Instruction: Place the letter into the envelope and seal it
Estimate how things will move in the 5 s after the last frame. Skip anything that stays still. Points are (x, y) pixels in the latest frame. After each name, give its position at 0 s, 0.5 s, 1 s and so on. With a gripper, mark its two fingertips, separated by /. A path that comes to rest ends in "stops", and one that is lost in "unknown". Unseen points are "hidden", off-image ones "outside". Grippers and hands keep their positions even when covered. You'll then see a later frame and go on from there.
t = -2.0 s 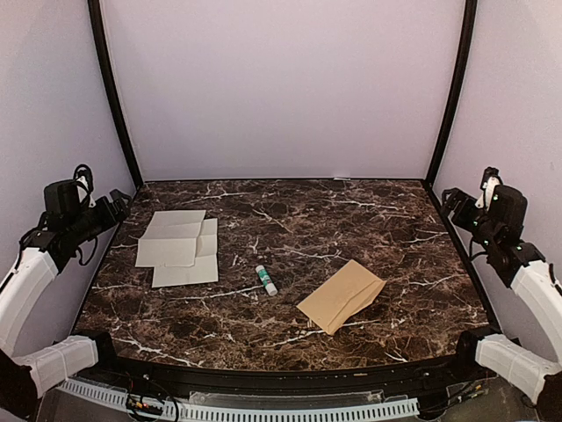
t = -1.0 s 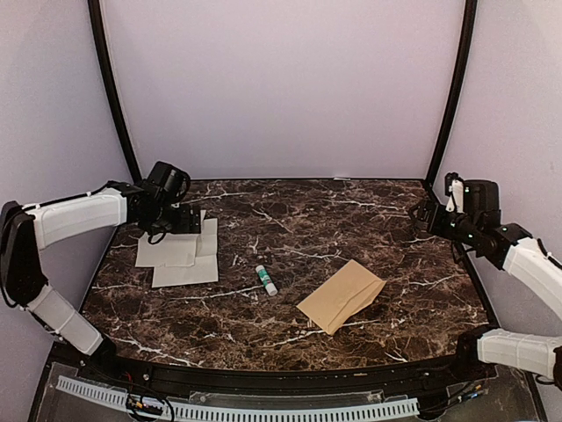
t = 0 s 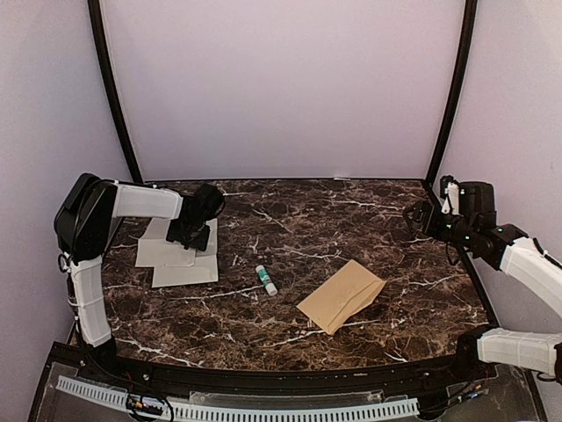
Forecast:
cream letter with ornate border: (171, 238) (170, 238) (166, 239) (162, 237) (164, 236) (216, 228) (270, 219) (294, 221) (295, 226) (302, 222) (312, 221)
robot's left gripper: (175, 237)/(196, 243) (178, 237)/(196, 243) (184, 239)/(192, 241) (186, 240)/(187, 240) (181, 204)/(182, 204) (216, 182)/(217, 182) (263, 180)/(263, 180) (264, 194)/(264, 194) (263, 196)/(263, 196) (261, 191)/(267, 195) (251, 153)/(267, 163)
robot's right gripper: (404, 213)/(431, 223) (403, 212)/(430, 223) (402, 212)/(429, 223) (402, 213)/(428, 223) (398, 213)/(423, 222) (358, 221)/(379, 222) (345, 197)/(358, 190) (344, 204)/(353, 194) (347, 212)/(345, 208) (352, 208)/(352, 207) (350, 208)/(350, 208)

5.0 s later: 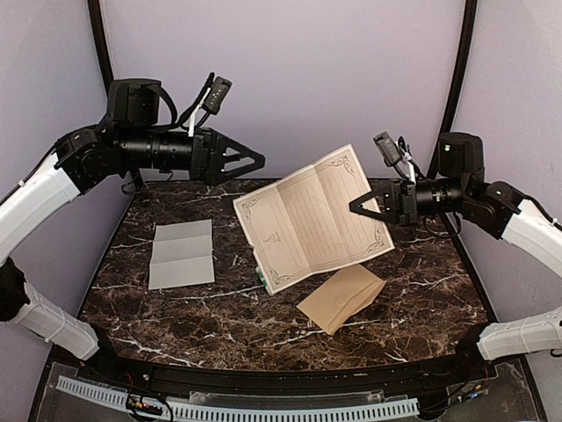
cream letter with ornate border: (312, 221) (310, 236) (307, 243) (305, 246) (297, 250) (293, 237) (299, 193) (303, 185) (305, 190) (305, 196) (300, 210)
robot's left gripper: (249, 154)/(264, 164) (274, 186)/(289, 200) (286, 202)/(289, 208) (289, 208)/(289, 209) (284, 223)/(284, 223) (277, 207)/(277, 207) (268, 167)/(267, 167) (265, 153)/(265, 153) (269, 160)/(269, 160) (270, 161)/(270, 161) (270, 171)/(270, 172)
robot's right gripper: (351, 207)/(351, 207) (349, 223)/(349, 223) (347, 226)/(347, 226) (346, 227)/(346, 227) (356, 198)/(359, 191) (360, 196)/(368, 192) (374, 202)/(369, 196) (364, 199)/(354, 192) (357, 186)/(351, 183) (352, 181)/(352, 181) (372, 180)/(374, 177)

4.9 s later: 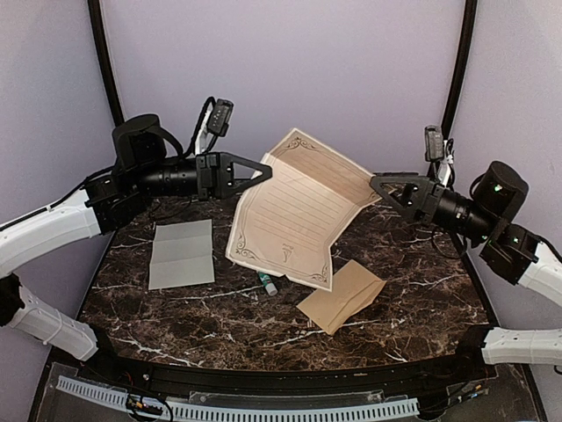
cream letter with ornate border: (301, 207) (292, 233) (292, 250) (285, 262) (283, 263) (281, 268) (280, 266) (281, 266) (280, 267) (279, 264) (272, 262)
robot's left gripper: (270, 171)/(270, 172) (265, 193)/(265, 193) (267, 207)/(267, 207) (272, 212)/(272, 212) (272, 211)/(272, 212) (272, 212)/(272, 212) (252, 178)/(252, 184) (265, 180)/(268, 185) (281, 202)/(281, 206) (280, 205)/(280, 206) (269, 199)/(269, 199)
robot's right gripper: (372, 180)/(374, 177) (380, 171)/(383, 168) (341, 217)/(344, 209) (315, 248)/(314, 237) (311, 245)/(309, 240) (308, 242)/(308, 242) (308, 239)/(308, 239) (308, 240)/(308, 240) (308, 240)/(308, 240) (306, 245)/(306, 242) (314, 252)/(314, 252)

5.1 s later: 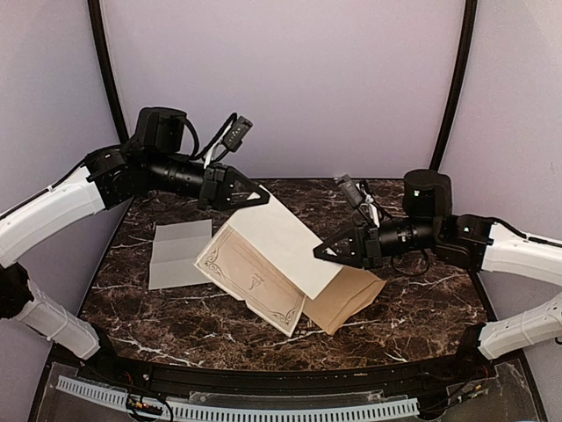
cream letter with ornate border: (270, 261) (262, 252) (262, 253) (258, 248) (265, 270) (268, 278) (270, 281) (284, 256) (308, 217) stops
robot's left gripper: (267, 197)/(267, 198) (258, 190)/(258, 190) (258, 192)/(258, 192) (256, 193)/(256, 194) (270, 222)/(270, 222) (273, 227)/(273, 227) (276, 225)/(275, 226) (233, 196)/(256, 196) (202, 201)/(220, 191) (260, 222)/(267, 221) (286, 222)/(285, 227)
robot's right gripper: (315, 253)/(316, 251) (324, 258)/(324, 256) (321, 251)/(321, 251) (325, 257)/(326, 250) (311, 258)/(315, 247) (299, 273)/(299, 265) (295, 270)/(295, 270) (308, 251)/(308, 251) (339, 215)/(339, 215) (328, 217)/(328, 217) (321, 222)/(321, 222)

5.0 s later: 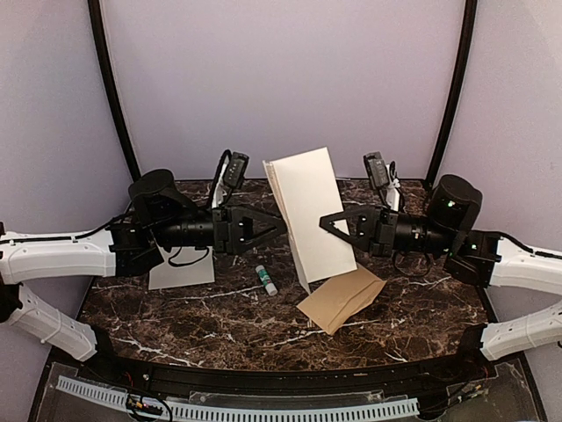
cream letter with ornate border: (310, 217) (311, 219) (311, 217) (311, 215) (310, 215) (312, 227) (317, 226) (323, 218) (326, 218) (321, 237) (318, 246)
robot's left gripper: (286, 222)/(285, 227) (292, 220)/(290, 224) (294, 223)/(293, 224) (294, 223)/(294, 223) (293, 222)/(293, 222) (296, 236)/(296, 236) (304, 253)/(304, 256) (304, 265)/(304, 268) (306, 268)/(305, 274) (297, 218)/(298, 221) (294, 205)/(294, 206)
robot's right gripper: (321, 222)/(321, 222) (319, 224)/(319, 224) (319, 223)/(319, 223) (326, 216)/(325, 214) (347, 208)/(343, 202) (322, 218)/(322, 216) (330, 206)/(330, 206) (333, 202)/(333, 201) (336, 201)/(336, 201) (329, 220)/(329, 219) (325, 231)/(325, 231)

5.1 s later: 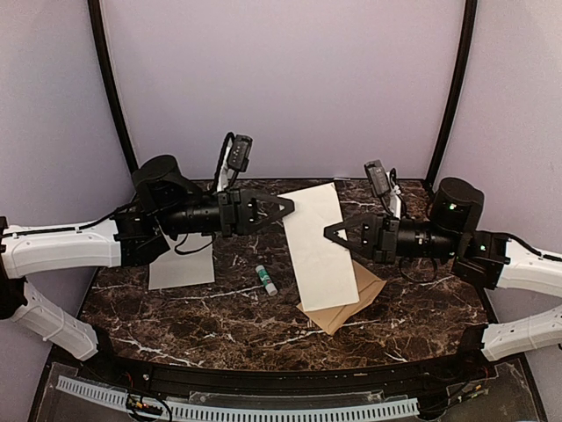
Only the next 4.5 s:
cream letter with ornate border: (318, 247) (319, 250) (342, 244) (368, 270) (370, 289) (372, 298) (373, 307) (369, 309) (362, 312) (356, 313)
brown envelope: (342, 296) (342, 296) (342, 296) (342, 296) (342, 296) (340, 299) (338, 301) (337, 306) (335, 312) (332, 317)
robot's left gripper: (292, 203)/(292, 205) (289, 201)/(289, 201) (290, 235)/(303, 239) (313, 292)/(332, 298) (312, 291)/(332, 296) (311, 289)/(332, 293) (307, 296)/(327, 300) (308, 310)/(322, 313) (301, 321)/(316, 324) (301, 317)/(316, 320)
robot's right gripper: (325, 233)/(325, 233) (325, 236)/(325, 235) (352, 227)/(352, 227) (376, 260)/(377, 260) (382, 278)/(383, 278) (391, 293)/(391, 293) (389, 299)/(390, 299) (381, 297)/(381, 297) (373, 301)/(373, 301) (364, 301)/(364, 301)

